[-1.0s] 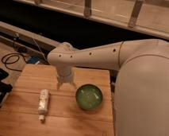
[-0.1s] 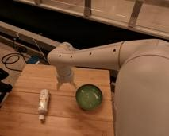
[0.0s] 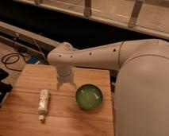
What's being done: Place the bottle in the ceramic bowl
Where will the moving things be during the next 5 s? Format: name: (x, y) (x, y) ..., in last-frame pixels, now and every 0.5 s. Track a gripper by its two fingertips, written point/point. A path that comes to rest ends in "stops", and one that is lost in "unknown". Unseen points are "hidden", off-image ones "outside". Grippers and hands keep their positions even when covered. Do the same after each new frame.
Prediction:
robot's right gripper: (59, 89)/(76, 88) (59, 89)/(76, 87) (59, 89)/(76, 87) (52, 90)/(68, 87) (29, 95)/(46, 89) (29, 95)/(46, 90) (29, 99)/(46, 93) (33, 100)/(49, 94) (36, 99)/(51, 95) (36, 99)/(51, 95) (39, 100)/(54, 97)

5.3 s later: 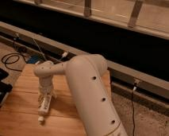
clear plastic bottle with white label: (44, 107) (44, 104) (44, 100) (44, 97) (51, 95) (58, 93) (66, 90) (66, 91) (74, 88) (87, 91) (92, 95)
robot's right gripper: (39, 102)/(54, 99) (44, 101)/(50, 100) (45, 98)/(46, 97) (45, 89)/(46, 88) (46, 87)/(47, 86) (51, 84)/(52, 84) (69, 82)/(70, 82) (70, 82)/(71, 82) (75, 79)/(77, 79) (92, 84)/(93, 85) (97, 89)/(99, 90)

